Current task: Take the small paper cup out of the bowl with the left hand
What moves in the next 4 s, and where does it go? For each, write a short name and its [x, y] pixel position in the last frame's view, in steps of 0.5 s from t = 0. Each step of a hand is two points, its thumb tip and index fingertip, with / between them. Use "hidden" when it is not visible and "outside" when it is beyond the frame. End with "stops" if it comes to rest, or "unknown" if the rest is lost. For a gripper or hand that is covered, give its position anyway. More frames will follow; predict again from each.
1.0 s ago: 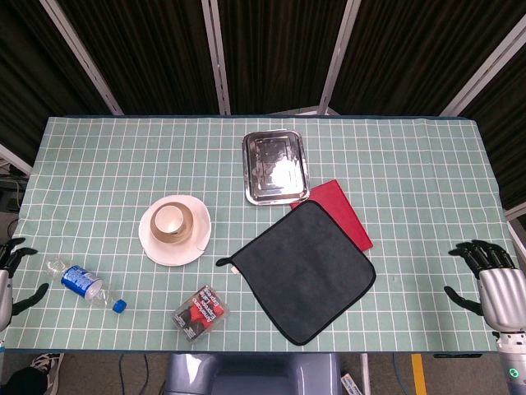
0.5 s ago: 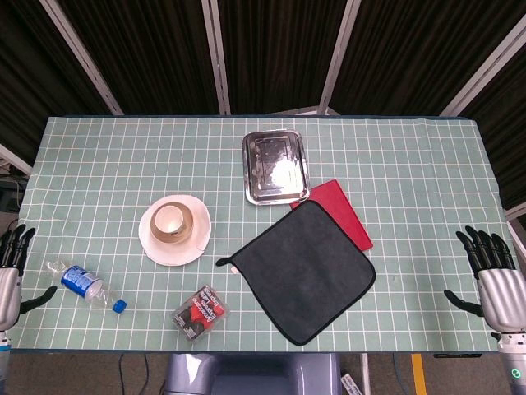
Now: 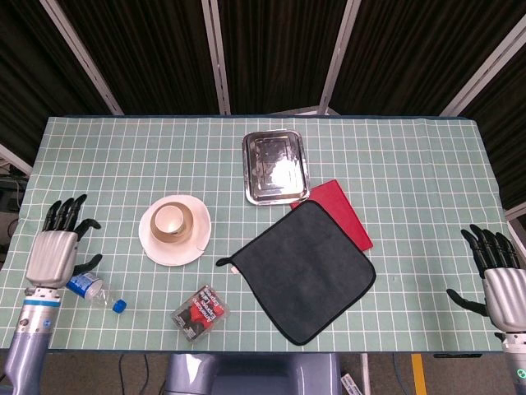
small white paper cup: [169, 219] [169, 219] [170, 219] [174, 216] [192, 227] [209, 262] [196, 271] stops
left robot hand: [100, 256]/[100, 227] [146, 239]/[148, 222] [162, 234]/[164, 222] [167, 231]/[168, 225] [183, 241]/[187, 235] [196, 273]/[201, 269] [182, 283]/[189, 271] [165, 285]/[186, 240] [129, 276]/[136, 225]
right robot hand: [448, 290]/[462, 230] [453, 288]/[470, 228] [455, 287]/[473, 227] [455, 286]/[476, 225] [453, 288]/[472, 227] [454, 287]/[473, 226] [453, 287]/[472, 227] [451, 288]/[470, 227] [449, 289]/[465, 229]

